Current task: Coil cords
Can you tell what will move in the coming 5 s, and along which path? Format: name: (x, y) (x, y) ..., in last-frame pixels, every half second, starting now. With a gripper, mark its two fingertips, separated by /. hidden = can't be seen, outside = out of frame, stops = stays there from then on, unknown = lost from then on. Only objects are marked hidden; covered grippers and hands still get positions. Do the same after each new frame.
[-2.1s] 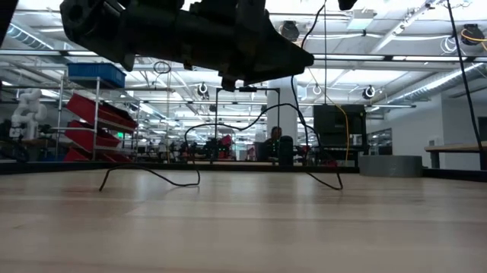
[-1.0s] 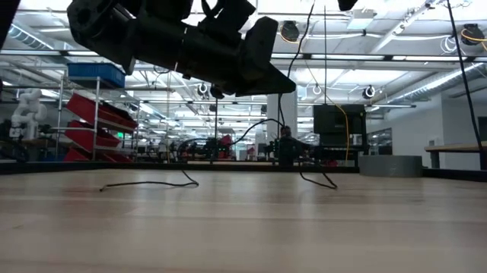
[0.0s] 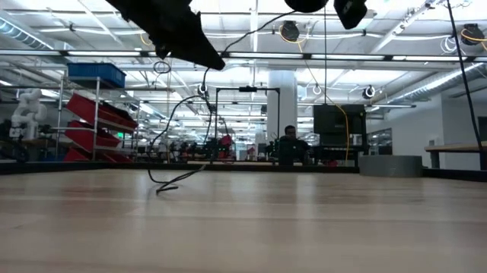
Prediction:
black cord: (208, 121) (211, 114) (208, 105) (206, 96) (204, 87) (212, 81) (217, 82) (245, 93) (260, 97) (272, 99) (284, 102)
black spool: (306, 2) (294, 10) (289, 17) (284, 25) (279, 32) (261, 41) (253, 44) (253, 42) hidden hidden hidden
robot's left gripper: (229, 63)/(230, 62) (230, 51)/(231, 51) (220, 46)/(220, 46) (229, 29)/(229, 29) (230, 3)/(231, 3) outside outside (273, 1)/(273, 0) (280, 18)/(280, 17) (280, 26)/(282, 22) (275, 31)/(281, 22)
robot's right gripper: outside (309, 10)/(309, 10) (311, 6)/(311, 6) (297, 39)/(297, 39) (292, 35)/(292, 35) (277, 40)/(277, 40) (273, 41)/(273, 41) (272, 39)/(272, 39) (271, 36)/(271, 36) (269, 32)/(269, 32) (280, 4)/(280, 4)

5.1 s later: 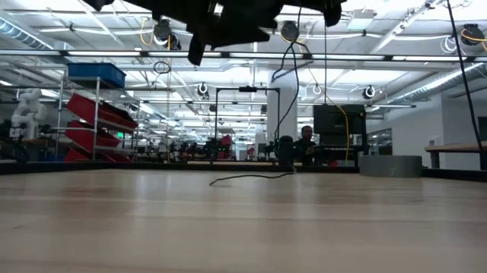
black cord: (286, 102) (293, 90) (304, 93) (305, 91) (302, 88) (304, 89) (302, 88) (304, 89) (301, 89) (299, 92) (289, 78)
robot's left gripper: (270, 40)/(276, 31) (267, 26)/(273, 20) (267, 28)/(272, 26) (270, 7)/(272, 5) (273, 3)/(274, 4) outside outside outside outside outside outside/(315, 2)

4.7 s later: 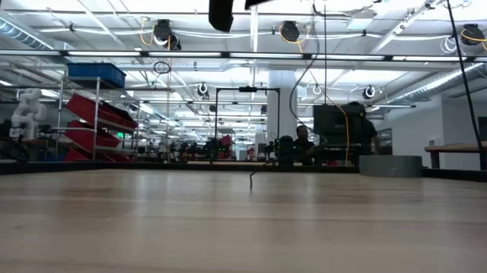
black cord: (292, 91) (288, 70) (294, 73) (289, 74) (289, 79) (288, 85) (290, 89) (298, 85) (302, 76) (307, 76) (300, 87)
robot's left gripper: outside outside outside (278, 28)/(286, 27) (306, 10)/(312, 8) outside outside (305, 7)/(310, 6) (298, 17)/(305, 17) (305, 27)/(311, 28) (309, 27)/(310, 27)

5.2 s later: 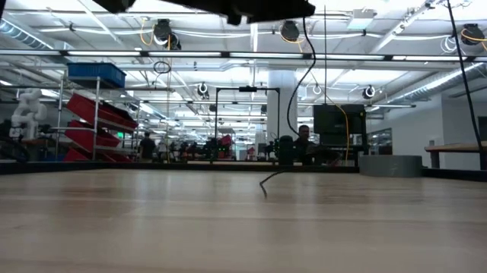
black cord: (294, 94) (289, 80) (160, 93) (180, 116) (276, 124) (285, 120) stops
robot's left gripper: (309, 11)/(310, 11) outside outside outside outside (310, 14)/outside (326, 32)/(343, 9) (328, 50)/(345, 29) (333, 60)/(349, 42) (336, 54)/(351, 37) (340, 43)/(355, 23)

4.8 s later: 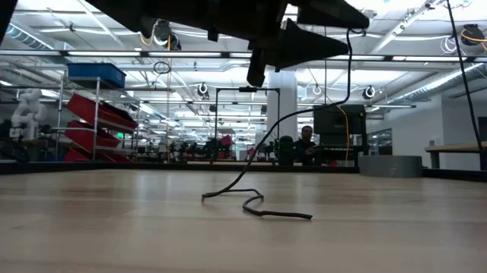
black cord: (285, 119) (285, 119) (278, 118) (251, 119) (199, 115) (168, 102) (156, 87) (145, 91) (160, 97) (155, 76) (183, 85)
black spool: hidden hidden hidden hidden hidden hidden hidden (293, 1) (281, 20) (259, 24) (242, 24)
robot's left gripper: (340, 47)/(354, 28) (340, 45)/(351, 31) (342, 48)/(345, 44) (294, 45)/(294, 45) (232, 28)/(232, 28) (207, 31)/(207, 31) (192, 14)/(192, 14) outside outside outside outside
robot's right gripper: outside outside outside outside outside outside outside outside (298, 27)/(298, 27) (279, 30)/(279, 30) (265, 31)/(265, 31)

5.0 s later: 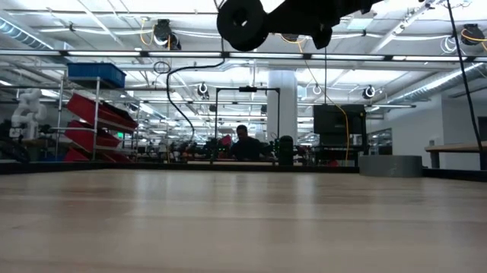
black cord: (183, 85) (249, 110) (245, 108) (288, 110) (310, 118) (284, 126) (234, 134) (207, 130) (191, 119) (205, 118) (208, 118)
black spool: (242, 24) (241, 22) (240, 21) (239, 16) (237, 15) (236, 11) (236, 6) (241, 3) (244, 2) hidden hidden
robot's left gripper: outside outside outside outside outside outside outside outside outside (237, 14)/(247, 6) (241, 33)/(250, 30)
robot's right gripper: (265, 31)/(265, 31) (263, 28)/(263, 28) (263, 28)/(263, 28) (261, 22)/(261, 22) (260, 21)/(260, 21) (259, 19)/(259, 19) (260, 11)/(260, 11) (261, 9)/(261, 9) outside outside outside

